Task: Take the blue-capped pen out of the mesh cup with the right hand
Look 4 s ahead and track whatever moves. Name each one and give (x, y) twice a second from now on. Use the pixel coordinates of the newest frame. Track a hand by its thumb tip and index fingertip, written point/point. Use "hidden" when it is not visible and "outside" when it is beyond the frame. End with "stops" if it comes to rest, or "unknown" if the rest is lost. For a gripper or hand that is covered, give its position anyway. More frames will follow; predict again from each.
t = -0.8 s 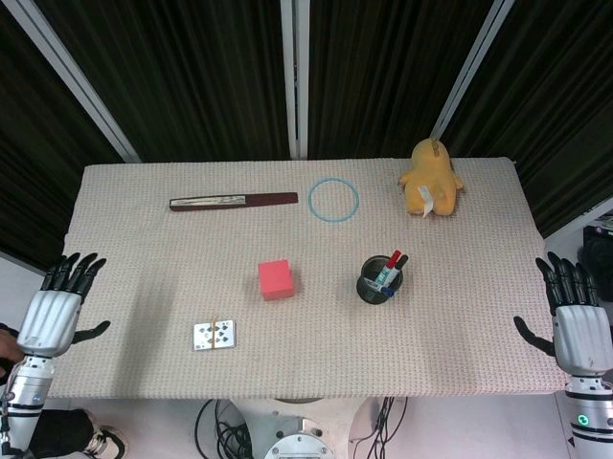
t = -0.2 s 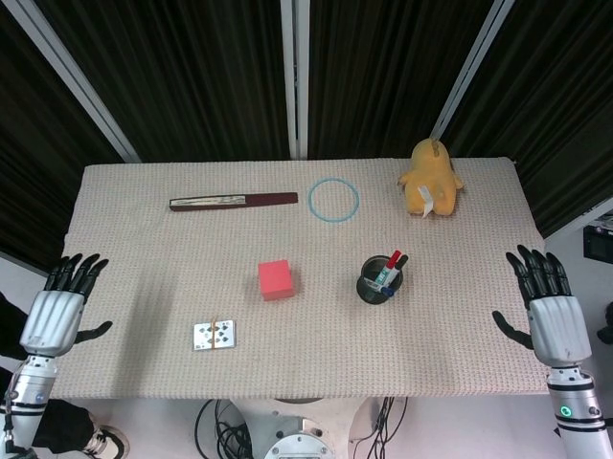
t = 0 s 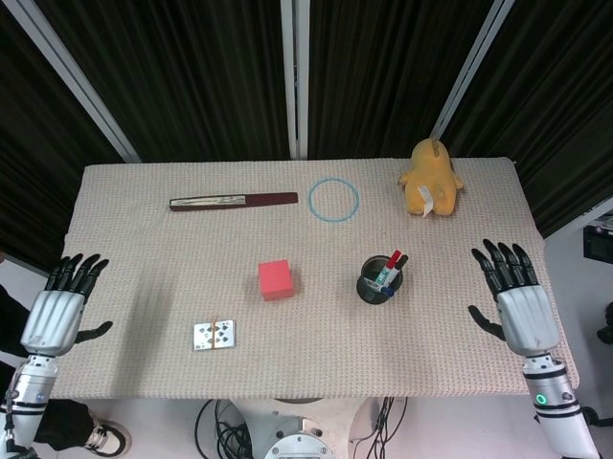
blue-capped marker pen: (378, 287) (378, 287) (378, 287) (379, 287) (380, 283) (399, 267) (440, 251) (431, 273) (416, 284)
left robot hand: (112, 322)/(108, 260) (107, 324)/(102, 261) (102, 325)/(96, 262) stops
right robot hand: (469, 306)/(472, 250) (425, 302)/(424, 260) (389, 298)/(385, 268) (388, 295)/(385, 273) (390, 292)/(388, 279) (410, 281)/(409, 268) (450, 266)/(451, 256) (442, 283)/(436, 254) (463, 295)/(467, 241)

